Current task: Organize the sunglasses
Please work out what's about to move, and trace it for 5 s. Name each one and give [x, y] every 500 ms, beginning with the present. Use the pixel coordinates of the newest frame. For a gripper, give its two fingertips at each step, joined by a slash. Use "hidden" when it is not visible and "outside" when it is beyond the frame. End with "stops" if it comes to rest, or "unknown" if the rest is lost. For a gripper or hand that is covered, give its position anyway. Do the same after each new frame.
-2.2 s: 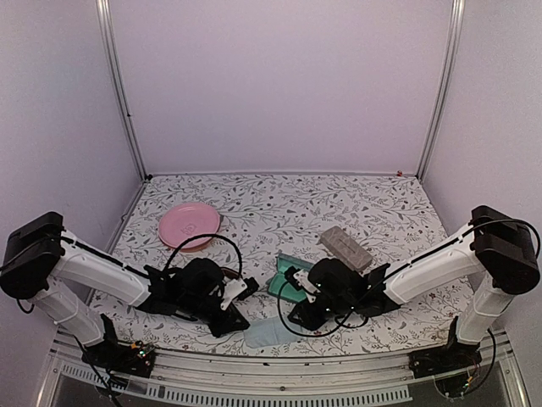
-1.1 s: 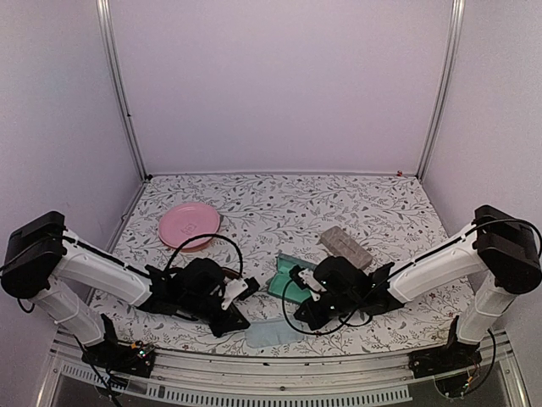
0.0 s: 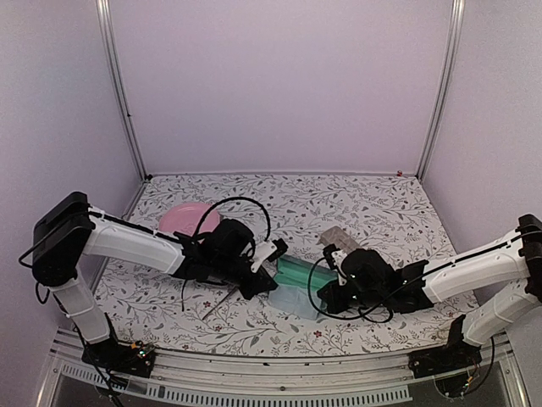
light blue cleaning cloth: [295, 301] [297, 296] [298, 292] stops
robot's left gripper: [275, 286]/[275, 286] [279, 279]/[279, 279] [279, 276]/[279, 276] [281, 273]/[281, 273] [280, 276]/[280, 276] [280, 276]/[281, 276] [281, 276]/[281, 276] [280, 275]/[282, 277] [276, 273]/[281, 279] [269, 275]/[276, 283] [253, 262]/[266, 274]
robot's right gripper: [319, 293]/[319, 293] [325, 287]/[325, 287] [325, 284]/[325, 284] [326, 284]/[326, 284] [326, 285]/[326, 285] [325, 283]/[326, 282] [323, 284]/[324, 283] [322, 285]/[327, 283] [323, 289]/[331, 286] [318, 294]/[324, 292] [314, 299]/[318, 297]

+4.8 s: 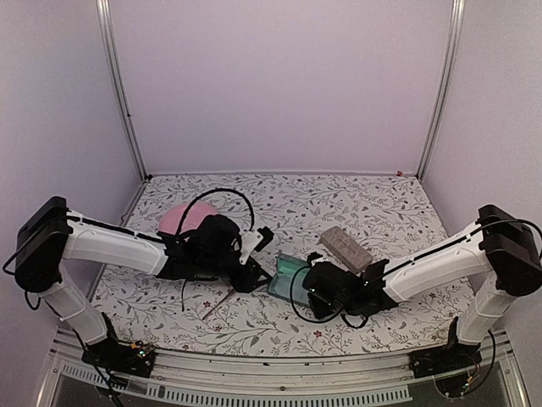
brown sunglasses: [213, 284] [213, 284] [213, 284] [213, 284] [216, 286] [220, 287] [225, 295] [230, 302] [233, 308] [235, 309] [240, 309]
robot's left gripper: [259, 268]/[270, 279] [233, 260]/[249, 272] [201, 250]/[220, 257] [181, 263]/[200, 266] [188, 275]/[196, 276] [198, 283]/[198, 283] [214, 290]/[215, 290] [224, 297]/[225, 298] [228, 308]/[229, 308] [230, 312]/[230, 312] [228, 307]/[237, 310]
robot's right gripper: [315, 297]/[319, 295] [314, 299]/[319, 297] [310, 278]/[325, 273] [305, 273]/[321, 266] [297, 275]/[314, 268] [285, 286]/[303, 273] [257, 321]/[266, 291] [250, 333]/[253, 301] [256, 324]/[256, 303] [258, 321]/[257, 309] [258, 319]/[257, 311]

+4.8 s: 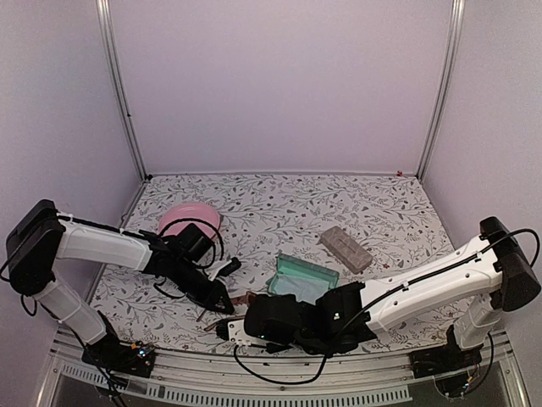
brown sunglasses: [236, 309] [244, 309] [261, 278] [262, 263] [262, 269] [267, 276] [272, 281] [275, 283] stops
robot's left gripper: [230, 311]/[233, 312] [228, 289]/[241, 294] [217, 257]/[231, 261] [218, 245]/[230, 249] [227, 245]/[237, 248] [239, 264]/[249, 269] [244, 273]/[255, 279] [249, 276]/[259, 283] [239, 270]/[248, 289] [241, 275]/[242, 307] [248, 283]/[246, 315]
robot's right gripper: [258, 319]/[257, 311] [265, 323]/[265, 315] [285, 285]/[289, 277] [287, 277]/[290, 269] [283, 278]/[286, 271] [282, 278]/[286, 272] [287, 282]/[291, 275] [290, 281]/[294, 275] [294, 286]/[296, 279] [298, 291]/[299, 284] [299, 285]/[300, 277]

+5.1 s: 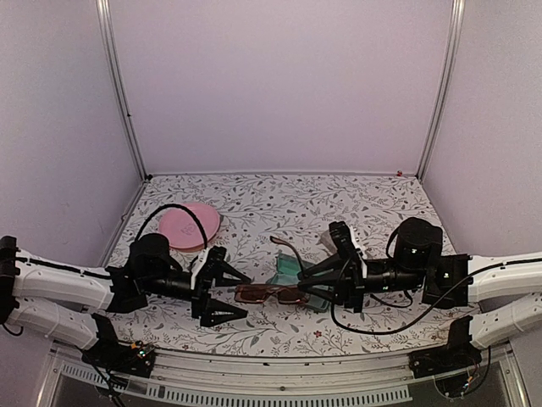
robot's left gripper: [251, 283]/[247, 315] [252, 288]/[247, 311] [252, 291]/[248, 309] [251, 290]/[248, 308] [252, 286]/[250, 303] stops
robot's right gripper: [299, 285]/[299, 277] [298, 284]/[298, 276] [299, 283]/[299, 276] [297, 288]/[300, 271] [306, 280]/[312, 261] [299, 276]/[302, 267] [298, 278]/[306, 259] [309, 262]/[313, 254] [303, 267]/[304, 263] [292, 281]/[294, 278] [286, 284]/[290, 275]

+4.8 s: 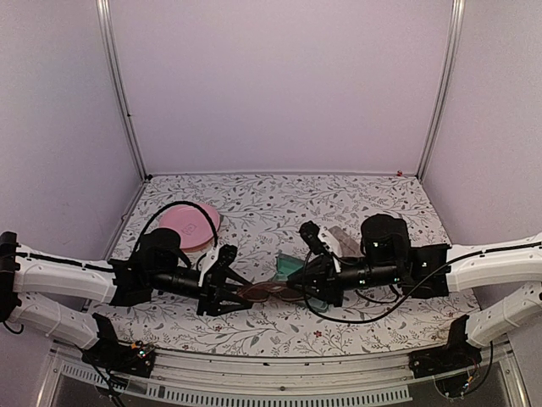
brown sunglasses: [274, 292] [274, 292] [275, 292] [277, 298] [279, 304] [279, 306] [282, 308] [290, 312] [297, 294] [301, 286] [302, 286]
robot's left gripper: [252, 289]/[252, 305] [254, 288]/[254, 304] [254, 290]/[254, 305] [259, 297]/[260, 306] [256, 310]/[257, 313] [257, 313]/[257, 314] [259, 310]/[258, 311] [255, 303]/[254, 303] [248, 294]/[249, 295] stops
robot's right gripper: [287, 284]/[289, 279] [289, 290]/[299, 269] [287, 306]/[297, 281] [285, 316]/[295, 283] [284, 317]/[290, 291] [284, 316]/[288, 298] [285, 315]/[288, 300] [294, 318]/[297, 305] [302, 293]/[308, 284] [298, 289]/[305, 283] [298, 287]/[306, 282]

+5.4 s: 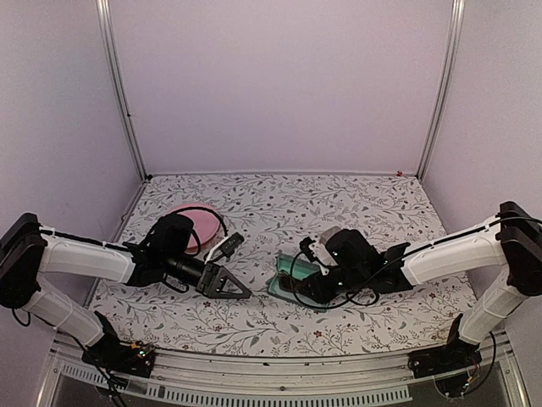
robot's right gripper: [299, 290]/[307, 285] [298, 291]/[305, 287] [297, 292]/[306, 288] [297, 294]/[309, 289] [296, 298]/[311, 288] [297, 309]/[315, 292] [305, 309]/[323, 291] [311, 309]/[328, 292] [312, 307]/[327, 291] [312, 307]/[326, 291] [309, 305]/[323, 287]

